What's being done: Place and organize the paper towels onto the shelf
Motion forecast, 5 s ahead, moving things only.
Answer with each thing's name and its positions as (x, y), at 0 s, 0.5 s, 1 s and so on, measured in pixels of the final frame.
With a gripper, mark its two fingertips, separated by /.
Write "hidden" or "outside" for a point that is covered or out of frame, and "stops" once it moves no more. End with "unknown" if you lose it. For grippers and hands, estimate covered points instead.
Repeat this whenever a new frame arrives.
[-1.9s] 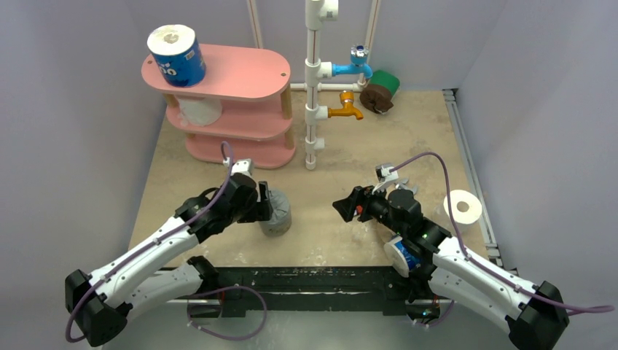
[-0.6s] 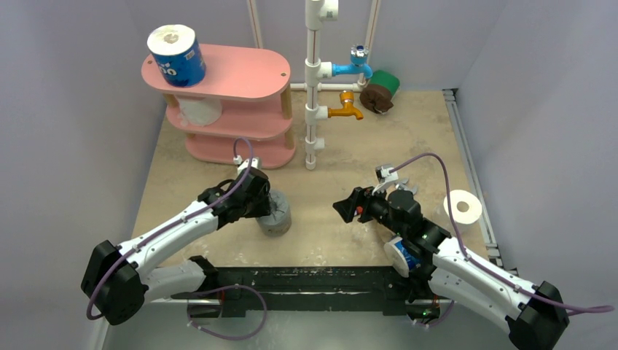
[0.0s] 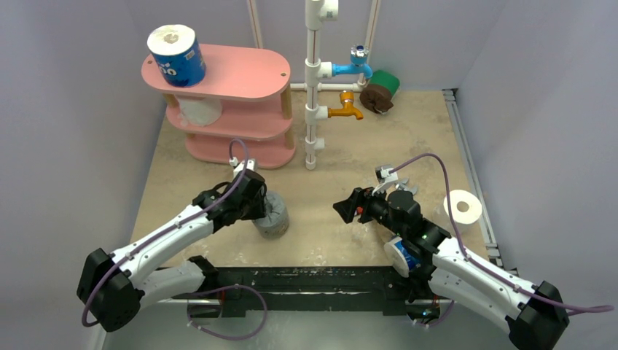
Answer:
grey wrapped paper roll: (270, 215) (247, 194) (236, 188) (236, 176) (240, 166) (243, 159) (245, 157) stops
robot's left gripper: (254, 210)/(264, 209) (232, 196)/(240, 192) (219, 198)/(222, 190) (222, 185)/(223, 177) (226, 175)/(227, 167) (230, 167)/(232, 159) (233, 164)/(235, 157) (234, 164)/(237, 155) (237, 163)/(242, 147) (238, 166)/(244, 148) (236, 167)/(245, 147)

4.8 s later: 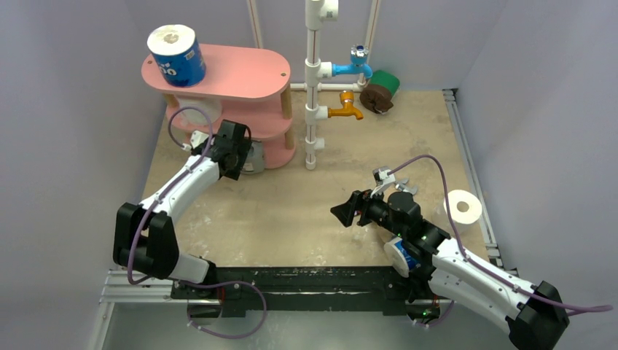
robot's left gripper: (237, 168)/(245, 147) (236, 168)/(245, 147) (233, 165)/(244, 144) (223, 161)/(239, 142) (223, 172)/(249, 163) (230, 172)/(258, 168) (235, 167)/(262, 164) (239, 161)/(265, 159) (244, 156)/(269, 154) (247, 155)/(272, 152) (229, 169)/(253, 161)

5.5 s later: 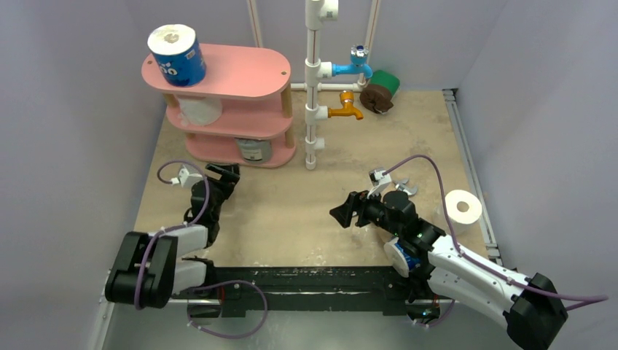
grey wrapped paper roll: (254, 148) (254, 148) (254, 148) (254, 148) (254, 148) (254, 148) (254, 148) (254, 148) (257, 148) (262, 148) (267, 147)
robot's left gripper: (226, 179)/(236, 164) (228, 169)/(231, 155) (219, 162)/(226, 148) (223, 164)/(227, 154) (228, 156)/(230, 151) (231, 153)/(233, 149) (231, 147)/(233, 143) (231, 142)/(233, 137) (234, 143)/(236, 138) (241, 143)/(243, 139) (246, 145)/(249, 140)

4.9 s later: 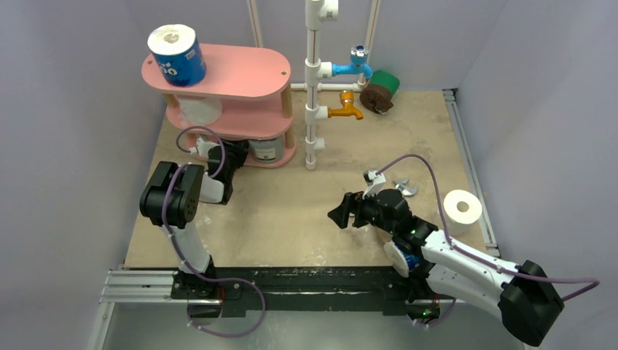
brown wrapped paper roll: (391, 219) (391, 219) (391, 219) (391, 219) (391, 219) (391, 219) (391, 219) (378, 215) (363, 207) (346, 199) (342, 196)
red-handled adjustable wrench: (382, 199) (382, 199) (382, 199) (382, 199) (382, 199) (382, 199) (382, 199) (373, 195) (372, 191) stops
robot's left gripper: (246, 145)/(248, 140) (249, 144)/(251, 139) (231, 151)/(235, 139) (219, 189)/(229, 170) (221, 218)/(238, 202) (246, 219)/(263, 207) (260, 216)/(276, 204) (263, 216)/(278, 205) (263, 217)/(278, 206) (262, 218)/(277, 207) (260, 223)/(274, 212)
robot's right gripper: (328, 213)/(346, 208) (328, 213)/(346, 207) (329, 212)/(346, 206) (329, 212)/(347, 207) (342, 184)/(369, 184) (370, 183)/(400, 192) (380, 194)/(408, 208) (369, 192)/(398, 202) (332, 196)/(360, 196) (345, 172)/(372, 178) (352, 151)/(372, 161)

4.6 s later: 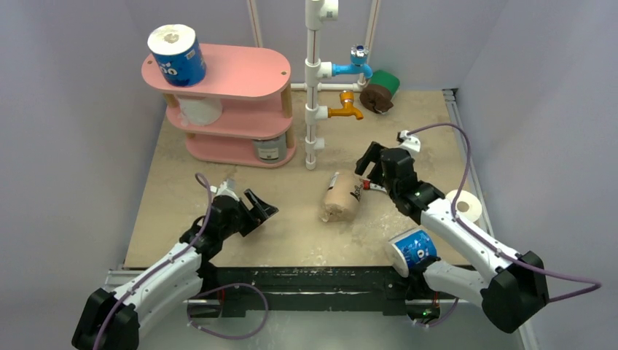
brown wrapped paper roll: (342, 196) (342, 196) (340, 198) (332, 206) (325, 212) (318, 217) (317, 218) (311, 221) stops
robot's left gripper: (262, 220)/(276, 209) (260, 223)/(274, 212) (264, 224)/(278, 214) (268, 219)/(280, 209) (266, 219)/(279, 208) (268, 214)/(280, 204) (284, 220)/(296, 212) (285, 220)/(297, 210) (287, 215)/(300, 206) (287, 215)/(300, 206) (296, 218)/(307, 212)
robot's right gripper: (357, 162)/(381, 171) (348, 154)/(367, 163) (341, 164)/(358, 171) (334, 182)/(351, 186) (324, 206)/(341, 209) (333, 203)/(354, 205) (319, 206)/(338, 205) (312, 216)/(327, 215) (310, 219)/(326, 217) (315, 223)/(332, 221) (313, 226)/(328, 224)

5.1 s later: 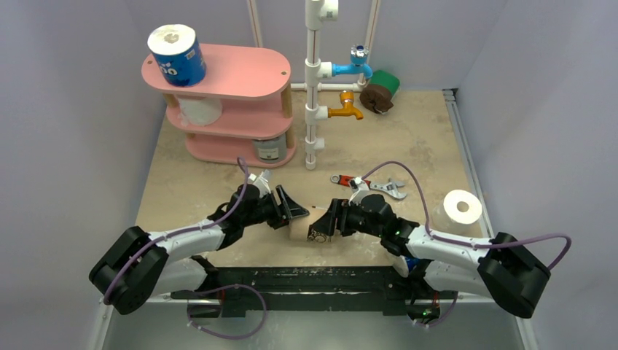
brown wrapped paper roll: (312, 223) (311, 221) (306, 221) (277, 206) (266, 211) (272, 215) stops
robot's left gripper: (298, 218)/(308, 212) (304, 215)/(309, 212) (300, 215)/(305, 213) (272, 198)/(278, 198) (268, 206)/(276, 207) (271, 208)/(286, 212) (269, 202)/(289, 208) (240, 193)/(260, 193) (245, 189)/(259, 185) (255, 187)/(268, 185) (257, 198)/(265, 196)
robot's right gripper: (312, 225)/(327, 224) (311, 226)/(326, 225) (313, 225)/(332, 222) (319, 215)/(339, 210) (319, 215)/(341, 210) (319, 216)/(341, 211) (319, 215)/(341, 210) (305, 205)/(328, 199) (297, 199)/(320, 195) stops

